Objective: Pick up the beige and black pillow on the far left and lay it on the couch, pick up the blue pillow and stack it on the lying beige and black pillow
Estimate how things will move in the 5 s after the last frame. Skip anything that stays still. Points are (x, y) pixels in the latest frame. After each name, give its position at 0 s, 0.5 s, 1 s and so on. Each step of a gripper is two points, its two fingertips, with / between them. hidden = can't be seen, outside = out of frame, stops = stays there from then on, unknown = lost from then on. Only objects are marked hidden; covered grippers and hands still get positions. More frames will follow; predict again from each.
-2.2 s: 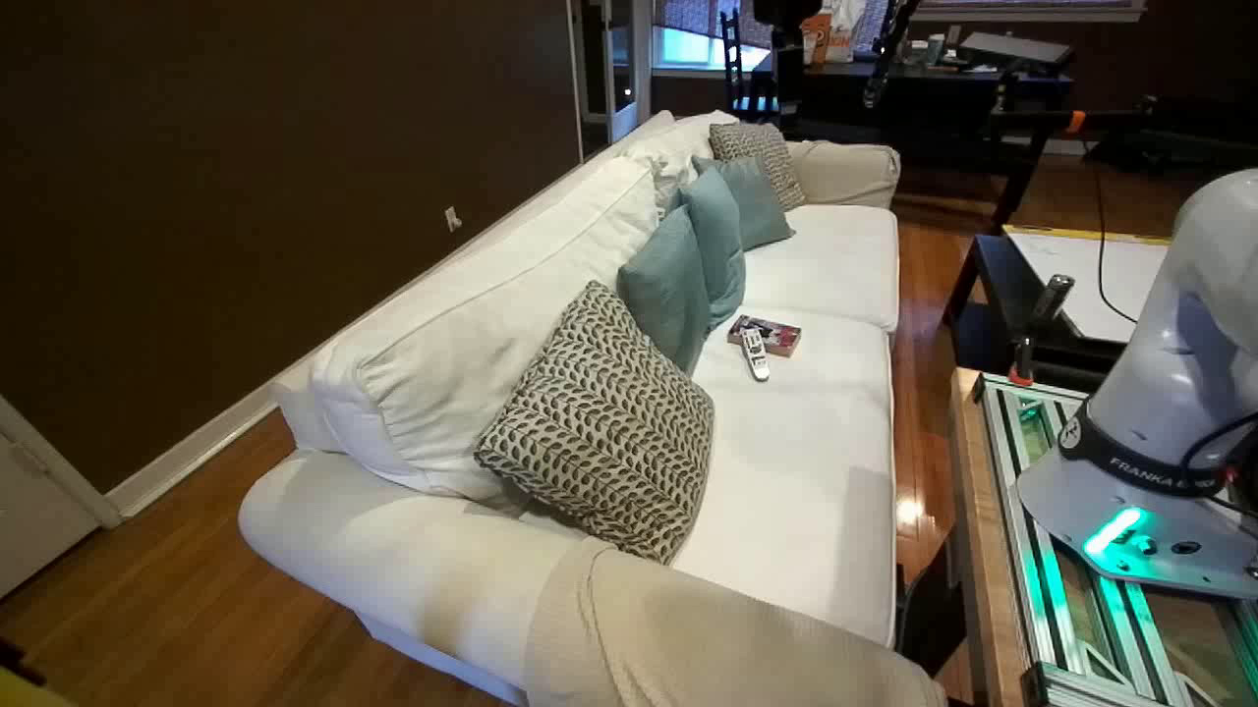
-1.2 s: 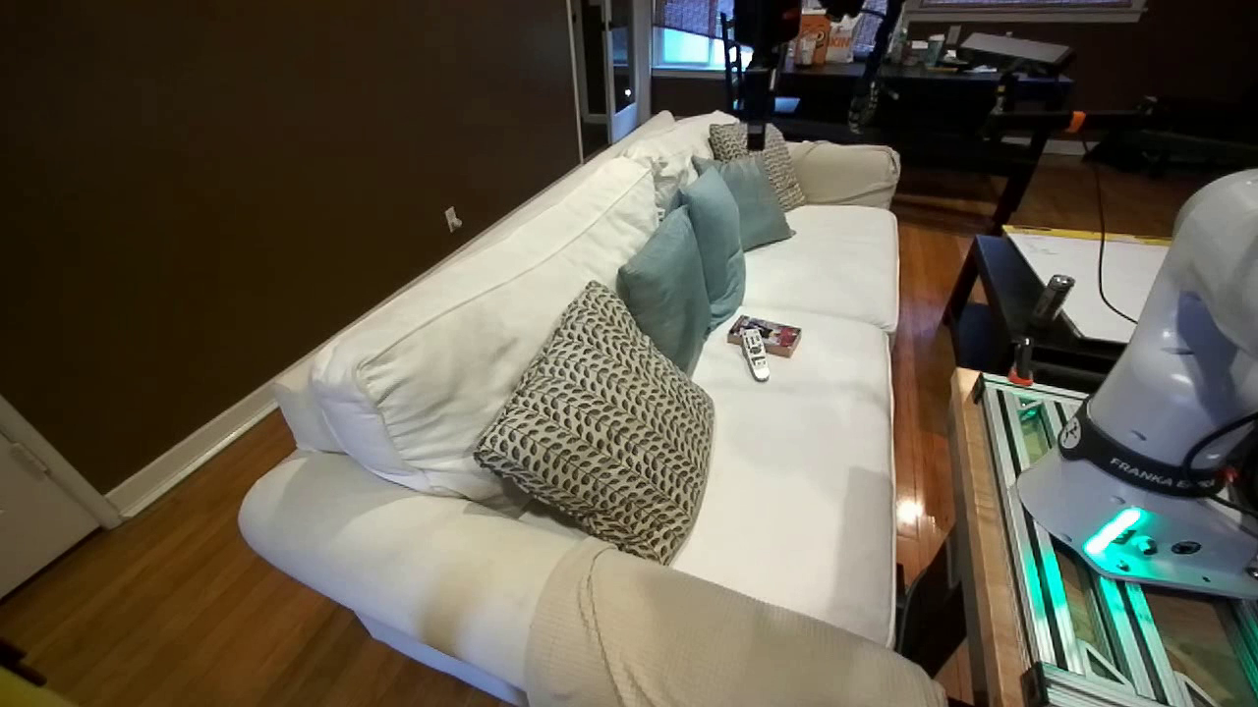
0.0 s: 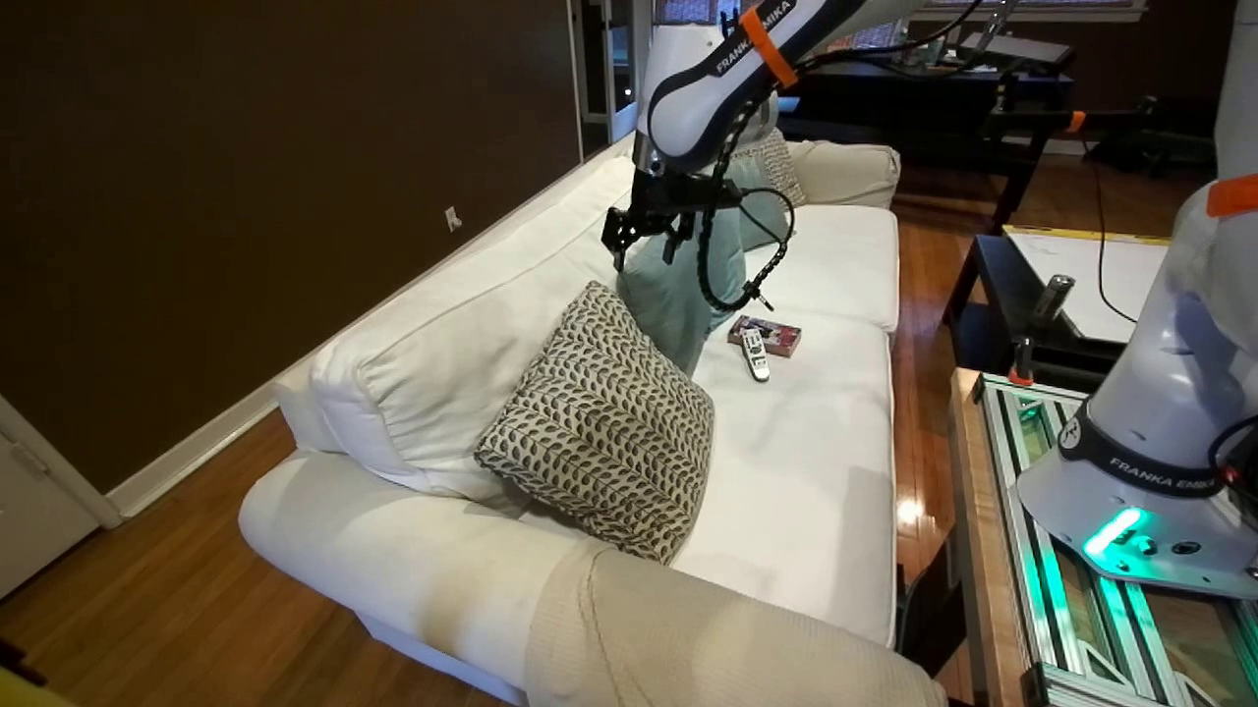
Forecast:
beige and black patterned pillow: (603, 426) (603, 426) (603, 426) (603, 426) (603, 426) (603, 427) (601, 431) (601, 432) (609, 432) (618, 431) (629, 430)
gripper: (666, 261)/(621, 269) (665, 257)/(620, 265) (663, 273)/(618, 277) (639, 299)/(594, 300) (618, 313)/(574, 315) (604, 324)/(562, 327) (592, 336)/(560, 339) (586, 346)/(577, 348) (597, 339)/(593, 340) (619, 324)/(614, 325) (634, 315)/(629, 316)

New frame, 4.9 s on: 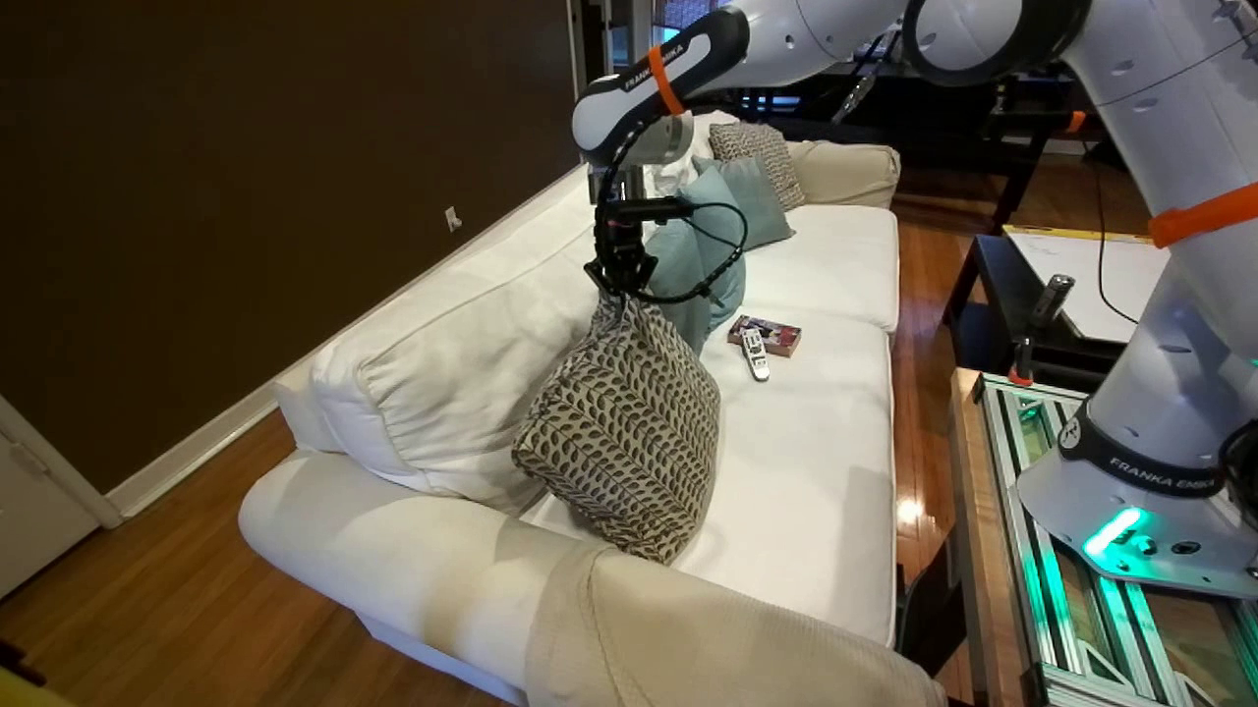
gripper: (631, 315)/(626, 316) (670, 307)/(665, 308) (710, 269)/(704, 270) (676, 267)/(644, 270) (650, 298)/(608, 310) (647, 309)/(608, 324) (618, 310)/(579, 321) (623, 340)/(584, 351) (625, 362)/(604, 368) (634, 361)/(626, 362) (654, 347)/(646, 348)

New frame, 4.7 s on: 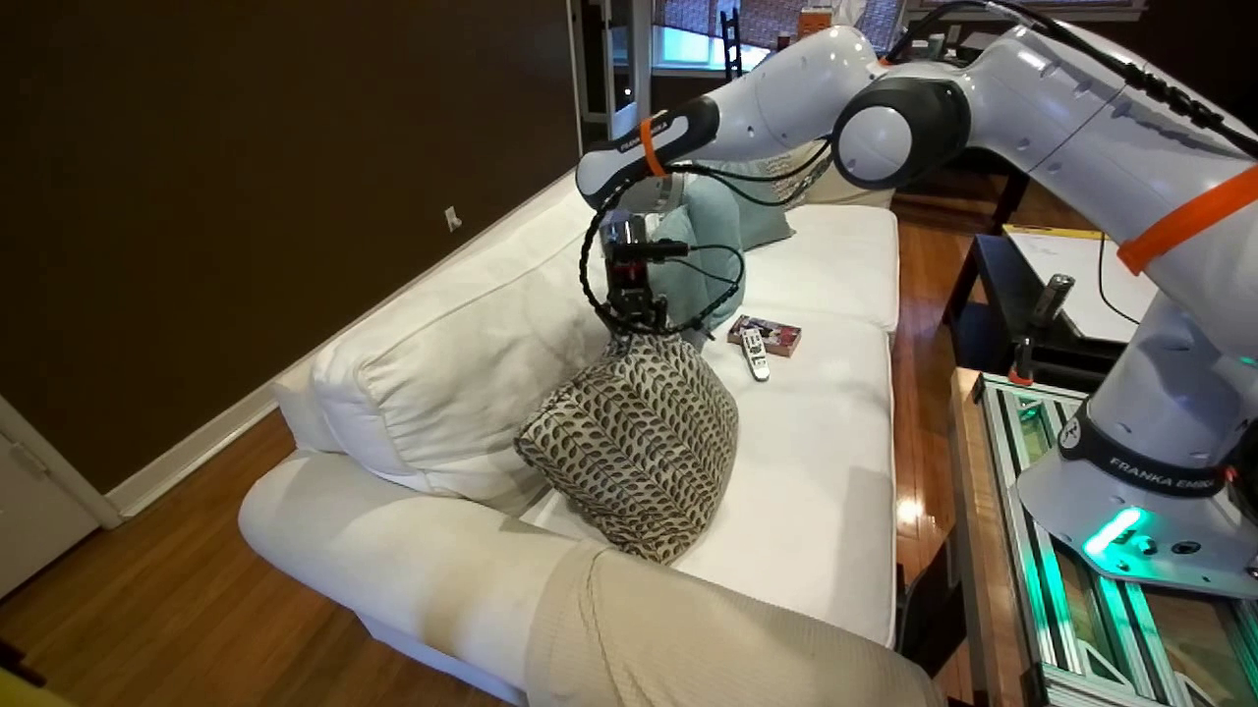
beige and black patterned pillow: (637, 442) (642, 436) (647, 431) (679, 431) (736, 438) (754, 454) (750, 462) (733, 467) (717, 465) (694, 461) (690, 460)
gripper: (644, 355)/(637, 357) (656, 342)/(648, 343) (653, 331)/(645, 332) (690, 313)/(681, 314) (741, 311)/(732, 313) (763, 338)/(754, 340) (756, 355)/(747, 357) (744, 351)/(713, 354) (714, 334)/(667, 336) (682, 307)/(637, 313) (680, 259)/(638, 270)

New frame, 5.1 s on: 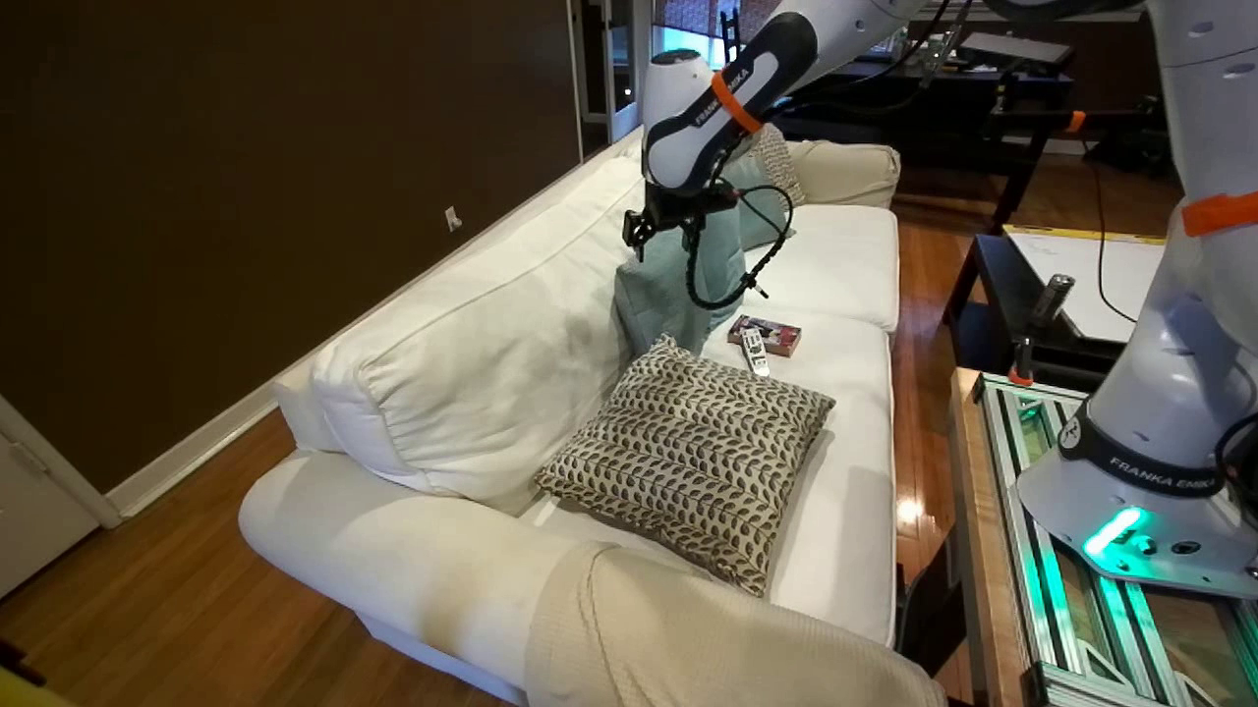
gripper: (684, 248)/(642, 260) (689, 241)/(647, 251) (707, 229)/(666, 234) (700, 235)/(662, 239) (685, 243)/(647, 246) (678, 264)/(644, 267) (669, 274)/(655, 275) (672, 272)/(667, 273) (673, 256)/(668, 256) (665, 217)/(659, 218) (662, 188)/(656, 189)

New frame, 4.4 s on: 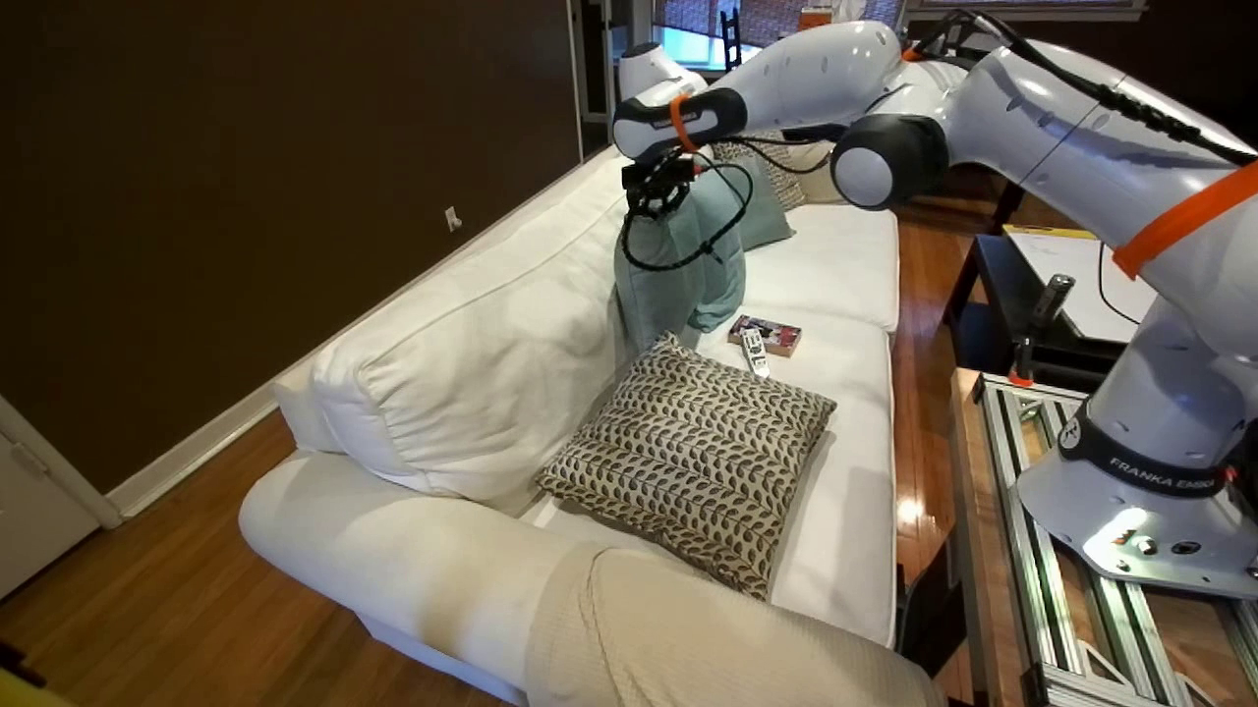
blue pillow: (658, 279) (655, 275) (652, 271) (659, 284) (687, 295) (717, 309) (749, 376) (838, 449) (858, 464) stops
gripper: (667, 224)/(662, 225) (662, 194)/(656, 195) (661, 181)/(654, 183) (669, 203)/(662, 205) (700, 202)/(693, 205) (734, 193)/(726, 198) (767, 179)/(760, 186) (773, 180)/(753, 199) (779, 157)/(732, 200) (720, 195)/(672, 224) (702, 258)/(656, 278)

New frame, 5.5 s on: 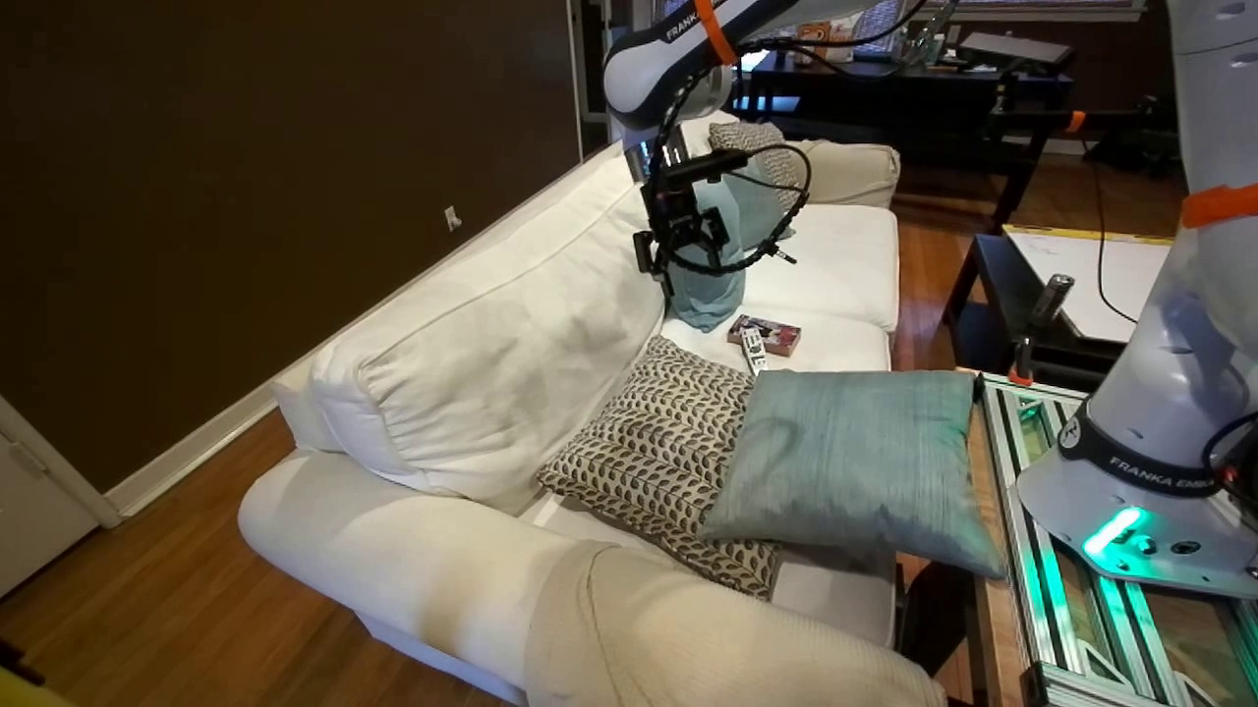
blue pillow: (859, 464) (859, 464) (859, 464) (859, 464) (859, 464) (859, 469) (857, 467) (847, 458) (816, 442) (785, 425) (764, 409)
gripper: (718, 276)/(675, 295) (730, 300)/(688, 327) (742, 355)/(706, 390) (758, 386)/(724, 420) (772, 402)/(740, 437) (775, 420)/(752, 449) (766, 431)/(758, 440) (759, 412)/(757, 415) (755, 372)/(753, 375) (745, 335)/(743, 338) (730, 308)/(728, 311)

